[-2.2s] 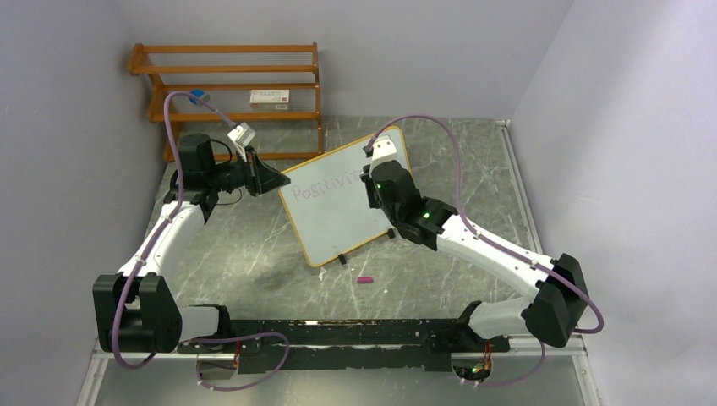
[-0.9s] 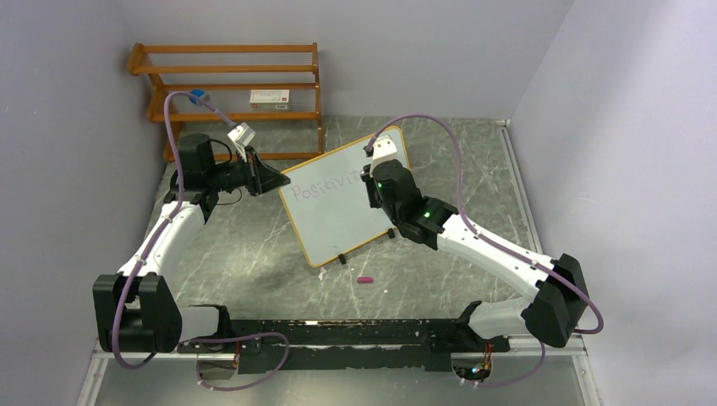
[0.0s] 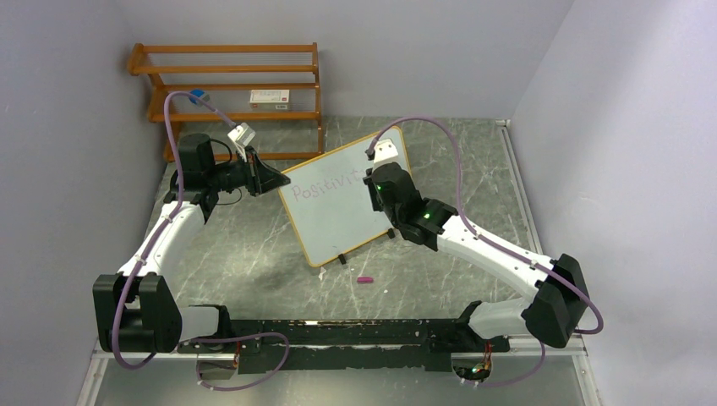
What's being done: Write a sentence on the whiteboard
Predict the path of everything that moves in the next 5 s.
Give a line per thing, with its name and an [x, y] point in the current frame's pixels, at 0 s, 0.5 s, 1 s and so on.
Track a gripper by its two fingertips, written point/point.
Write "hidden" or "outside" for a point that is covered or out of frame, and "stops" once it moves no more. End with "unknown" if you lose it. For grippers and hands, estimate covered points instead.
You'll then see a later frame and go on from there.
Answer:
marker pen: [367, 179] [370, 176] [370, 174] [369, 178] [369, 183] [370, 187] [361, 207] [339, 228] [322, 229] [316, 228] [317, 224]
robot's right gripper: [374, 186]/[377, 185] [376, 181]/[379, 180] [376, 178]/[379, 177] [375, 185]/[378, 184] [375, 193]/[378, 192] [374, 193]/[377, 192] [365, 209]/[368, 207] [342, 229]/[345, 227] [329, 223]/[331, 221] [326, 221]/[329, 219] [330, 225]/[333, 224]

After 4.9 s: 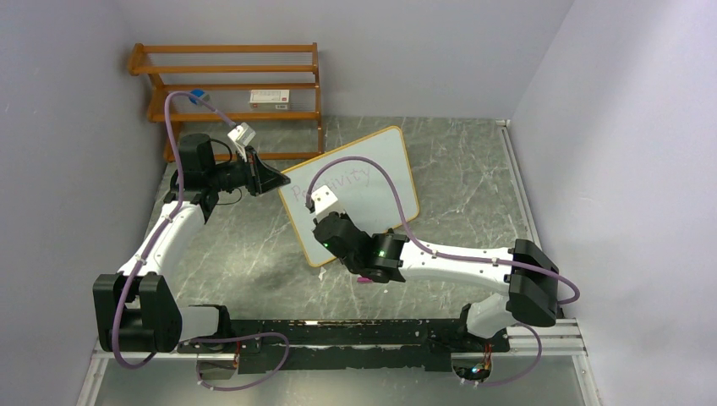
marker pen: [317, 224] [318, 221] [318, 218] [319, 218] [320, 218] [321, 220] [325, 219] [328, 218] stops
robot's right gripper: [330, 225]/[332, 223] [331, 226]/[334, 224] [331, 219]/[334, 217] [332, 218]/[334, 216] [336, 223]/[338, 221] [337, 223]/[339, 221] [338, 216]/[340, 215] [338, 212]/[341, 210] stops

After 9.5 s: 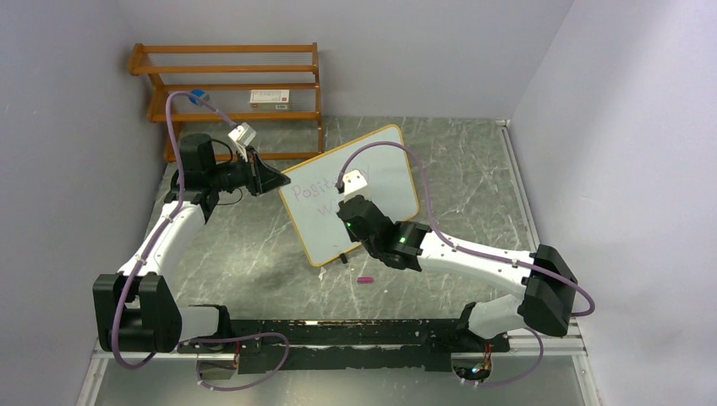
marker pen: [341, 213] [340, 212] [340, 210] [342, 207] [343, 209] [350, 205] stops
robot's right gripper: [350, 216]/[353, 215] [350, 216]/[352, 214] [349, 211]/[352, 210] [351, 208]/[354, 206] [354, 212]/[356, 211] [357, 215]/[359, 213] [363, 203]/[366, 202] [360, 205]/[362, 204] stops

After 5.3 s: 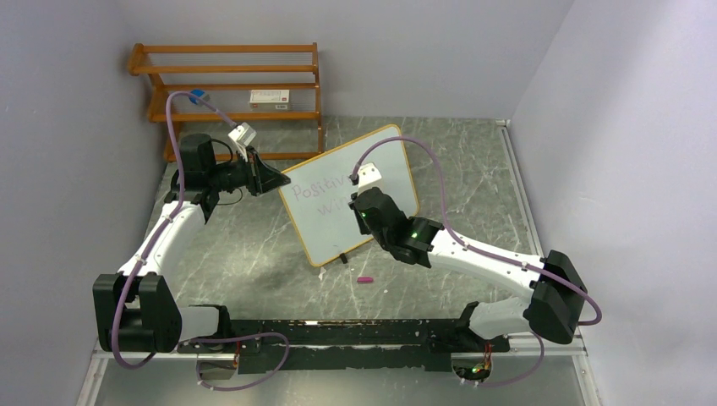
marker pen: [353, 205] [354, 206] [355, 208] [360, 206] [372, 197] stops
robot's right gripper: [359, 209]/[362, 208] [363, 212]/[365, 211] [362, 214]/[364, 213] [367, 211]/[369, 210] [376, 202]/[379, 201] [374, 203]/[377, 202] [374, 203]/[377, 202] [372, 200]/[375, 199] [370, 204]/[373, 203] [374, 207]/[376, 206] [374, 201]/[377, 200]

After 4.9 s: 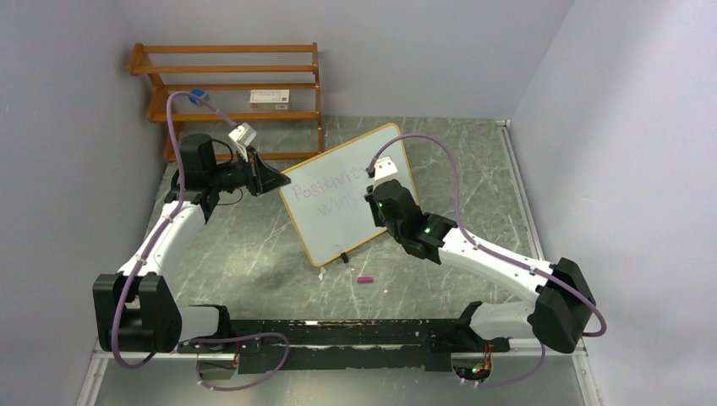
marker pen: [367, 196] [367, 196] [370, 200] [371, 192] [372, 190] [371, 193] [372, 197] [373, 191] [375, 182] [375, 187] [376, 193]
robot's right gripper: [375, 201]/[377, 200] [374, 201]/[377, 200] [378, 206]/[380, 205] [381, 195]/[383, 194] [377, 191]/[379, 190] [377, 199]/[380, 198] [380, 205]/[383, 204] [381, 196]/[384, 195] [382, 186]/[384, 185] [381, 193]/[384, 192] [384, 203]/[387, 202]

